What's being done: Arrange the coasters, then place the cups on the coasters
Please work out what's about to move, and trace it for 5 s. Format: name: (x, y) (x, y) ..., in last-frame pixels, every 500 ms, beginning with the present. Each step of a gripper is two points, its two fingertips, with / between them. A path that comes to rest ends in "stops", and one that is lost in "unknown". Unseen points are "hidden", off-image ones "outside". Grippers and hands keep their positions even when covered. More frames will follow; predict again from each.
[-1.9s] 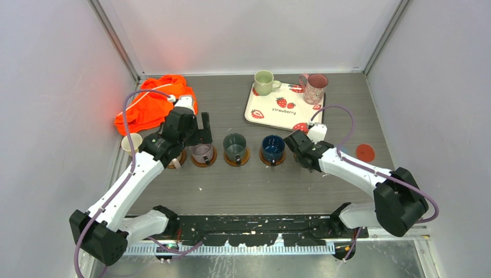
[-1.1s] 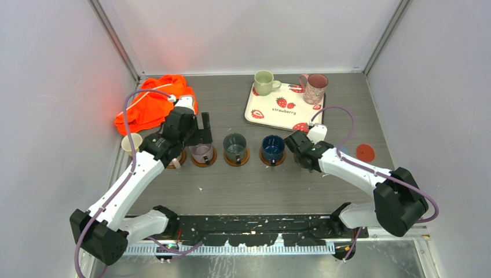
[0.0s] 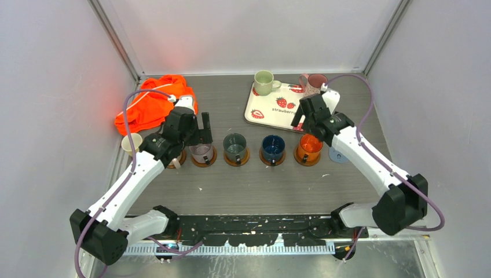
pink patterned mug: (314, 88) (314, 88) (314, 88) (313, 89) (309, 91) (305, 96) (304, 98) stops
robot's right gripper: (299, 122)/(321, 131) (310, 87)/(329, 97) (323, 63)/(341, 74) (323, 73)/(339, 83) (314, 76)/(330, 84) (295, 85)/(313, 88) (296, 91)/(316, 91) (299, 82)/(320, 82) (291, 89)/(312, 86) (292, 93)/(312, 88) (292, 98)/(311, 93)

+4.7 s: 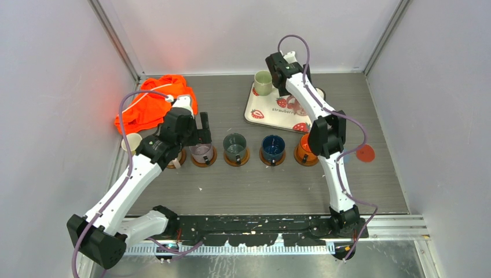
robot's right gripper: (292, 93)/(311, 89) (294, 101)/(313, 96) (302, 107)/(324, 106) (299, 103)/(321, 108) (293, 103)/(313, 109) (292, 103)/(310, 110) (293, 108)/(307, 114) (293, 112)/(304, 116) (299, 113)/(303, 114) (300, 113)/(304, 115) (302, 111)/(307, 112)

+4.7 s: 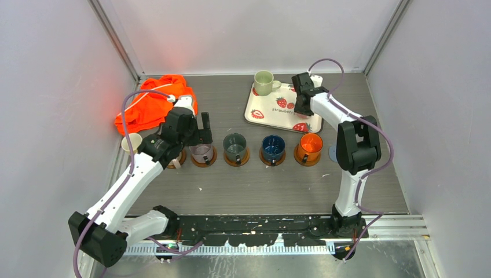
robot's right gripper: (302, 112)/(306, 113) (304, 112)/(309, 113) (317, 111)/(321, 112) (335, 124)/(339, 126) (337, 139)/(341, 142) (337, 149)/(341, 152) (335, 151)/(339, 154) (335, 153)/(339, 156) (334, 152)/(337, 155) (332, 153)/(336, 156) (329, 154)/(336, 160)

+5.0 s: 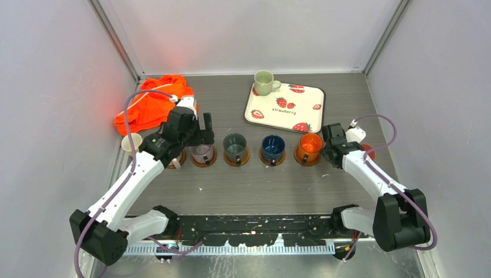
robot's right gripper: (328, 154)/(336, 160) (327, 149)/(340, 160) (328, 141)/(347, 155) (328, 133)/(349, 146) (310, 114)/(332, 125) (286, 95)/(307, 102) (282, 81)/(300, 87) (285, 75)/(300, 80) (279, 77)/(293, 82) (277, 87)/(290, 91) (270, 90)/(283, 93)

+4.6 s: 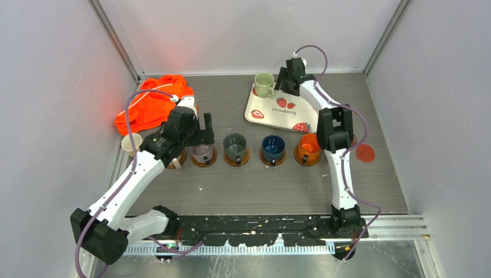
light green mug: (265, 85) (264, 86) (263, 86) (263, 86) (263, 86) (263, 86) (263, 86) (263, 86) (263, 86) (268, 81) (279, 80)
robot's right gripper: (276, 89)/(289, 92) (270, 89)/(283, 92) (264, 86)/(278, 87) (261, 96)/(273, 95) (262, 95)/(272, 94) (261, 97)/(270, 96) (261, 96)/(268, 95) (263, 96)/(266, 96) (264, 97)/(267, 97) (268, 91)/(271, 91) (277, 90)/(281, 90)

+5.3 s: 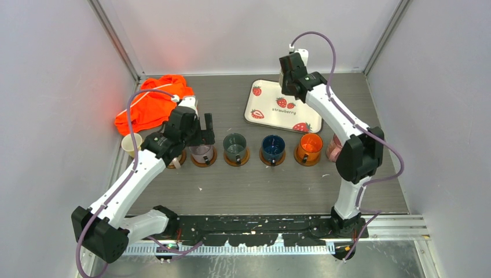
light green mug: (288, 81) (311, 88) hidden hidden hidden hidden hidden hidden hidden hidden hidden
robot's right gripper: (288, 89)/(292, 89) (307, 98)/(311, 99) (342, 110)/(346, 112) (364, 126)/(367, 129) (371, 141)/(374, 145) (370, 146)/(372, 149) (365, 151)/(367, 154) stops

